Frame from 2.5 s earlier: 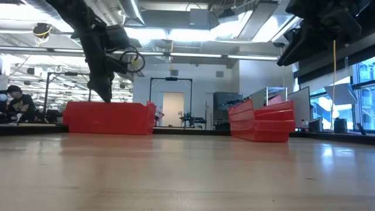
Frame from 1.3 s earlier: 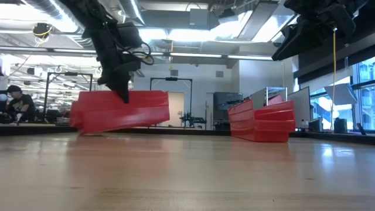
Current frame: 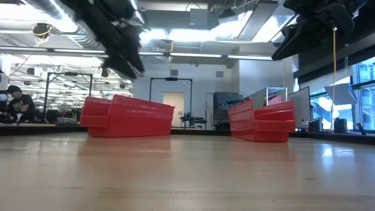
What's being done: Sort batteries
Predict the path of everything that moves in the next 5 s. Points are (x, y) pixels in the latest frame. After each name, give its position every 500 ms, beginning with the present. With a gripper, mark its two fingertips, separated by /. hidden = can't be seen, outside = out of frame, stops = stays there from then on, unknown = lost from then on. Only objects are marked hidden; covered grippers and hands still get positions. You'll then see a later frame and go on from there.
red plastic bin: (127, 117) (127, 117) (131, 117) (150, 117) (159, 114) (163, 111) (161, 117) (161, 118) (167, 119) stops
red plastic bin: (261, 121) (261, 121) (261, 121) (261, 121) (248, 121) (234, 121) (232, 121) (224, 121) (208, 121) stops
robot's left gripper: (137, 79)/(144, 73) (81, 90)/(90, 89) (102, 105)/(111, 102) (129, 105)/(131, 103) (140, 107)/(140, 107) (143, 100)/(143, 100) (142, 97)/(149, 92) (124, 104)/(128, 102) (149, 109)/(151, 108) (155, 107)/(157, 106) (148, 93)/(150, 92)
robot's right gripper: (277, 58)/(273, 59) (265, 45)/(262, 45) (267, 53)/(265, 53) (277, 87)/(282, 86) (266, 115)/(271, 115) (251, 113)/(255, 115) (259, 119)/(262, 120) (246, 117)/(249, 118) (229, 120)/(231, 120) (225, 115)/(226, 114) (238, 108)/(240, 106)

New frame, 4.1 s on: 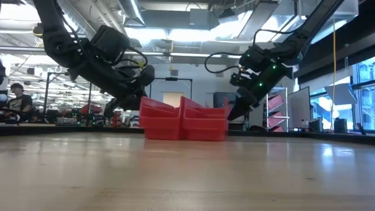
red plastic bin: (205, 121) (208, 121) (210, 120) stops
gray-green plastic basket: hidden hidden hidden hidden hidden hidden hidden hidden hidden (347, 131) (313, 130)
robot's left gripper: (152, 109)/(154, 108) (154, 106)/(156, 105) (145, 89)/(147, 89) (127, 84)/(129, 83) (122, 77)/(123, 76) (119, 73)/(120, 72) stops
robot's right gripper: (228, 119)/(230, 119) (225, 115)/(226, 114) (248, 102)/(249, 101) (288, 60)/(278, 66) (347, 33)/(328, 49) outside outside outside outside (306, 119)/(305, 119) (267, 115)/(265, 114)

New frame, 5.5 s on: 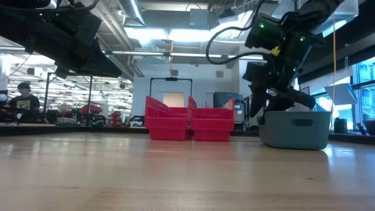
gray-green plastic basket: (294, 130) (292, 130) (292, 130) (292, 130) (292, 130) (288, 130) (271, 130) (270, 130) (261, 129) (250, 128) (244, 128)
robot's left gripper: (119, 73)/(120, 72) (119, 73)/(120, 72) (119, 72)/(120, 72) (120, 72)/(121, 71) (120, 71)/(121, 70) (120, 71)/(121, 70) (120, 71)/(121, 69) (120, 70)/(121, 69) (126, 80)/(128, 79) (139, 106)/(141, 105) (146, 110)/(147, 110)
robot's right gripper: (261, 123)/(252, 117) (261, 109)/(251, 100) (262, 83)/(254, 74) (270, 35)/(262, 32) (374, 39)/(343, 55) (336, 139)/(335, 139) (289, 132)/(289, 132) (305, 91)/(305, 91) (282, 130)/(282, 130) (265, 128)/(265, 128) (255, 126)/(255, 126)

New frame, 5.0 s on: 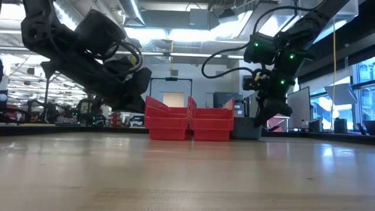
gray-green plastic basket: (244, 128) (243, 128) (243, 128) (243, 128) (243, 128) (243, 128) (242, 128) (239, 128) (235, 128) stops
robot's left gripper: (146, 110)/(147, 110) (149, 108)/(150, 107) (146, 100)/(148, 100) (132, 104)/(134, 103) (132, 108)/(134, 107) (129, 110)/(131, 110) (112, 106)/(114, 105) (117, 91)/(118, 90) (120, 89)/(121, 88) (130, 73)/(130, 73) (124, 41)/(124, 41)
robot's right gripper: (255, 126)/(255, 126) (265, 112)/(265, 112) (286, 100)/(286, 100) (290, 109)/(290, 109) (283, 116)/(283, 116) (267, 126)/(267, 126) (260, 129)/(260, 129) (248, 128)/(248, 128) (246, 126)/(246, 126) (261, 102)/(261, 102) (281, 62)/(281, 62)

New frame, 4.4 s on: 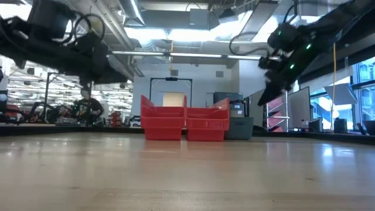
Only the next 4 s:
robot's left gripper: (126, 80)/(127, 80) (128, 45)/(128, 44) (106, 37)/(106, 37) (96, 47)/(96, 46) (96, 52)/(96, 52) stops
robot's right gripper: (257, 106)/(257, 106) (276, 73)/(276, 73) (297, 55)/(297, 55) (313, 48)/(313, 48) (309, 55)/(309, 55) (298, 86)/(298, 86) (293, 99)/(293, 99) (282, 64)/(282, 64) (294, 48)/(294, 48)

